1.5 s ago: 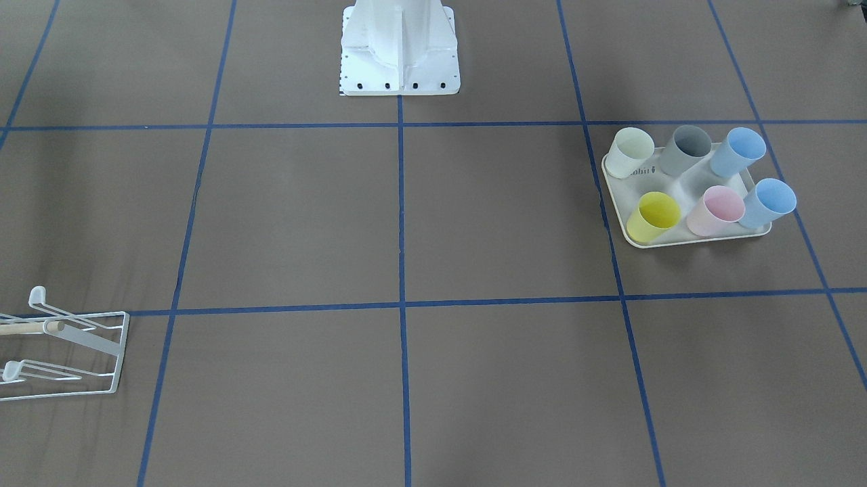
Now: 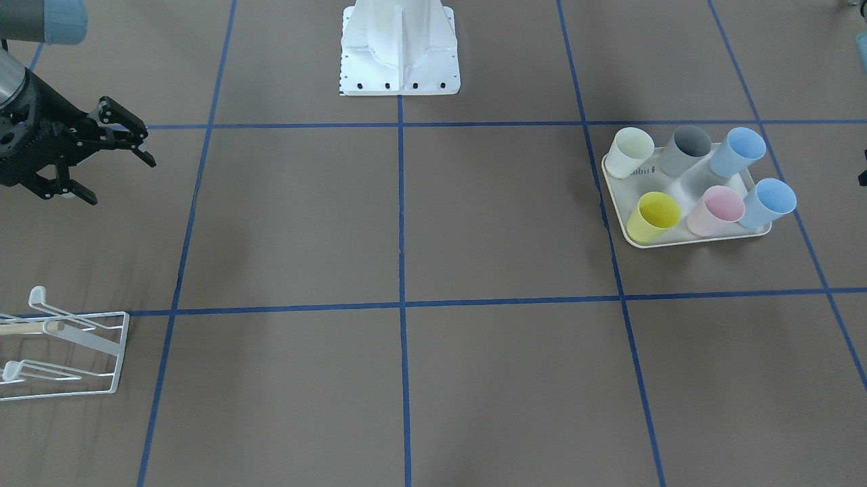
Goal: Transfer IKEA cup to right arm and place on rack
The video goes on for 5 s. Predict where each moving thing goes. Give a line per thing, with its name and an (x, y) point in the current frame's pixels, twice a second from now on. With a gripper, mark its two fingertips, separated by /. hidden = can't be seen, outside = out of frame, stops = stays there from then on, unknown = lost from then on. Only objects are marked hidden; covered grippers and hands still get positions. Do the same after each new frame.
light blue cup: (767, 203) (767, 203) (767, 203) (768, 202) (773, 201) (777, 200) (770, 187) (751, 161) (732, 135) (662, 128) (572, 126)
robot's left gripper: outside/(863, 182) (865, 193)/(821, 181) (822, 192)/(781, 182) (806, 198)/(775, 190) (797, 201)/(796, 201) (796, 199)/(795, 198) (817, 190)/(817, 190) (843, 169)/(842, 168) (809, 137)/(808, 137) (695, 128)/(694, 127) (594, 127)/(593, 127)
robot's right gripper: (153, 164)/(100, 198) (157, 163)/(105, 198) (158, 163)/(105, 197) (158, 162)/(105, 197) (158, 161)/(106, 196) (161, 164)/(109, 200) (192, 173)/(146, 215) (244, 180)/(209, 226) (286, 178)/(262, 225) (341, 154)/(320, 200) (379, 132)/(359, 179)

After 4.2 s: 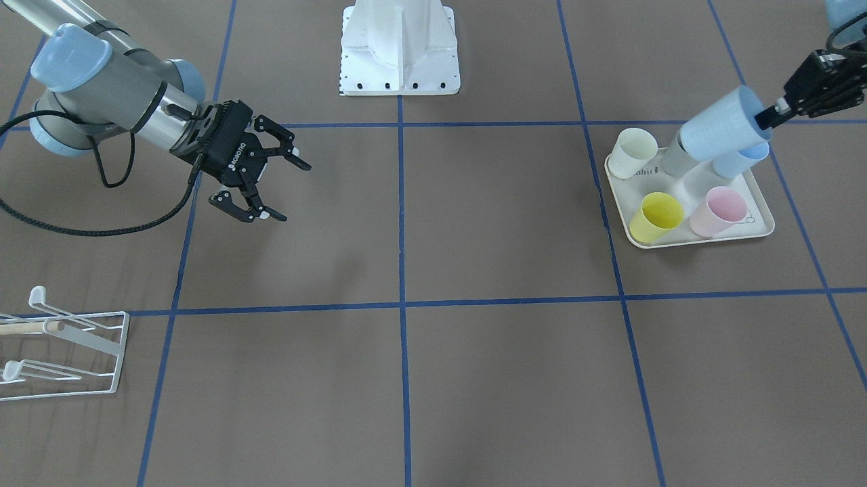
light blue cup: (723, 124) (619, 129) (537, 123) (455, 117) (428, 116) (417, 115) (414, 116) (411, 117) (409, 117) (408, 117) (382, 151)
robot's left gripper: (762, 127)/(761, 126) (645, 131)/(645, 131) (556, 124)/(556, 123) (478, 119)/(478, 119) (455, 118)/(454, 117) (446, 120)/(446, 120) (441, 124)/(440, 124) (440, 125)/(440, 125) (440, 124)/(439, 124) (458, 128)/(435, 116) (501, 147)/(471, 133)
robot's right gripper: (306, 171)/(285, 217) (365, 140)/(345, 188) (383, 127)/(366, 174) (395, 122)/(377, 170) (405, 115)/(389, 160) (406, 113)/(391, 157) (409, 108)/(395, 152) (412, 105)/(400, 147) (414, 110)/(405, 142) (413, 110)/(404, 142) (391, 142)/(379, 173)

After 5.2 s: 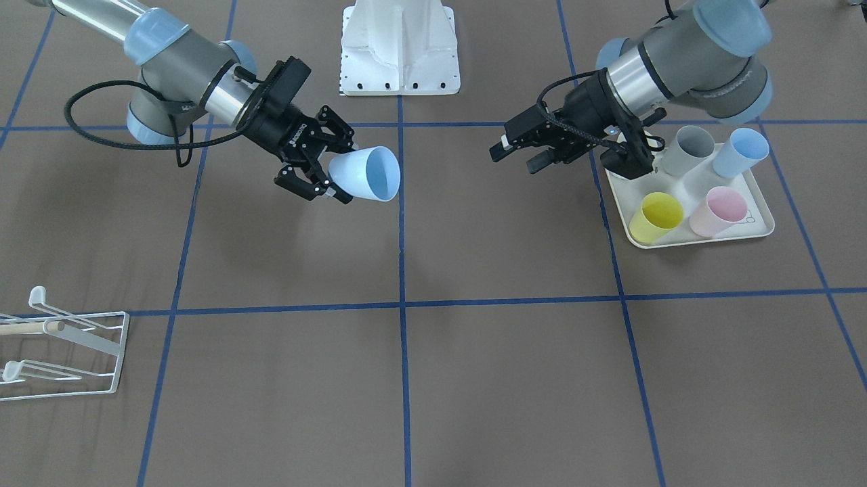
light blue cup: (366, 173) hidden hidden hidden hidden hidden hidden hidden hidden hidden (0, 367)
robot's left gripper: (527, 168)/(494, 156) (638, 201)/(589, 189) (790, 197)/(727, 183) (820, 191)/(756, 178) (822, 189)/(761, 177) (821, 189)/(760, 177) (820, 189)/(759, 176) stops
robot's right gripper: (368, 168)/(352, 198) (272, 236)/(251, 262) (92, 292)/(72, 318) outside outside outside outside outside outside outside outside

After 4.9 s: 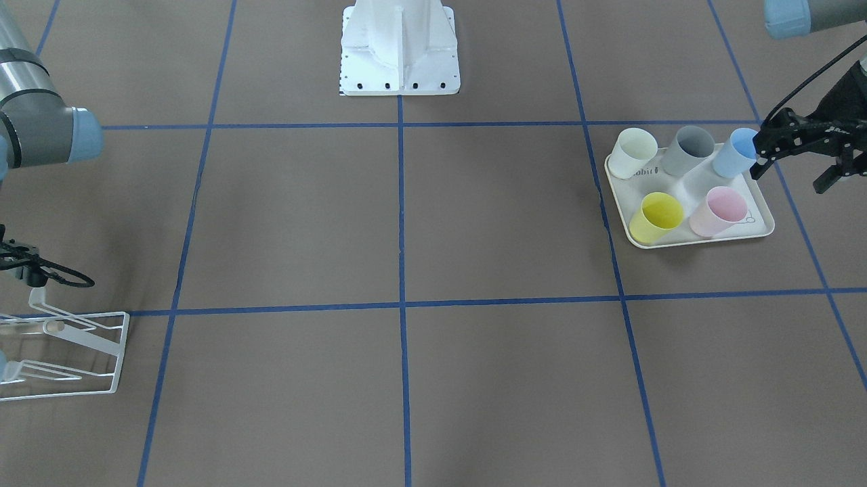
pink cup: (718, 211) (718, 211) (718, 211) (718, 211) (718, 211) (718, 211) (718, 211) (718, 211) (717, 208) (723, 200) (746, 182)
robot's left gripper: (814, 189)/(755, 176) (814, 189)/(754, 176) (814, 189)/(755, 176) (819, 188)/(759, 175) (824, 191)/(767, 179) (817, 212)/(767, 203) (774, 223)/(729, 216) (758, 217)/(730, 213) (749, 210)/(739, 208) (745, 201)/(745, 201) (790, 184)/(789, 184)
robot's right gripper: outside outside outside (19, 337)/(20, 372) (110, 285)/(64, 328) (180, 231)/(126, 275) (211, 210)/(165, 253) (214, 208)/(170, 252) (218, 209)/(174, 252) (224, 207)/(182, 250) (264, 197)/(229, 239)

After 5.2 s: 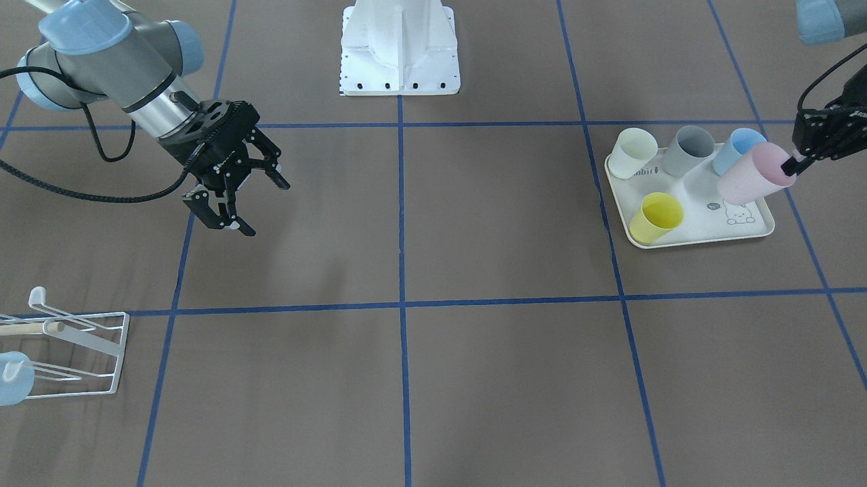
pink cup: (756, 173) (658, 147) (560, 120) (465, 121) (388, 123) (374, 126) (368, 125) stops
robot's left gripper: (787, 173)/(786, 172) (730, 141)/(729, 141) (596, 122)/(596, 122) (468, 118)/(468, 117) (416, 125)/(415, 125) (402, 129)/(401, 129) stops
robot's right gripper: (285, 190)/(254, 232) (315, 176)/(291, 220) (336, 159)/(317, 203) (355, 139)/(339, 183) (366, 130)/(351, 173) (372, 126)/(357, 169) (373, 123)/(359, 166) (373, 122)/(359, 164) (372, 119)/(358, 161) stops

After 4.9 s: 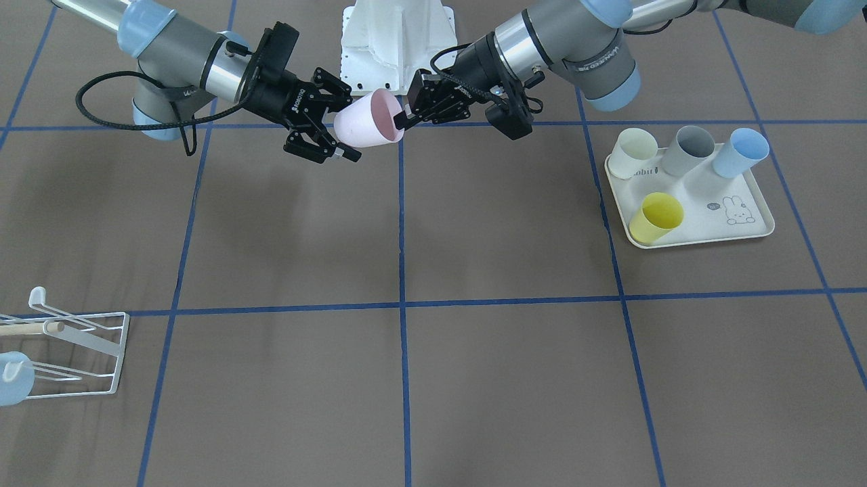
pink cup: (368, 119) (365, 124) (361, 129) (349, 140) (262, 199) (174, 259) (77, 314) (2, 350) (1, 359) (5, 369) (7, 375)
robot's left gripper: (399, 125)/(398, 125) (400, 126)/(399, 126) (412, 129)/(392, 117) (463, 143)/(430, 127) (544, 175)/(508, 163) (663, 171)/(615, 158) (770, 173)/(716, 160) stops
robot's right gripper: (370, 121)/(359, 157) (371, 122)/(361, 152) (369, 122)/(359, 153) (354, 140)/(343, 170) (295, 195)/(278, 225) (200, 253)/(176, 283) (52, 311)/(25, 343) outside outside outside outside

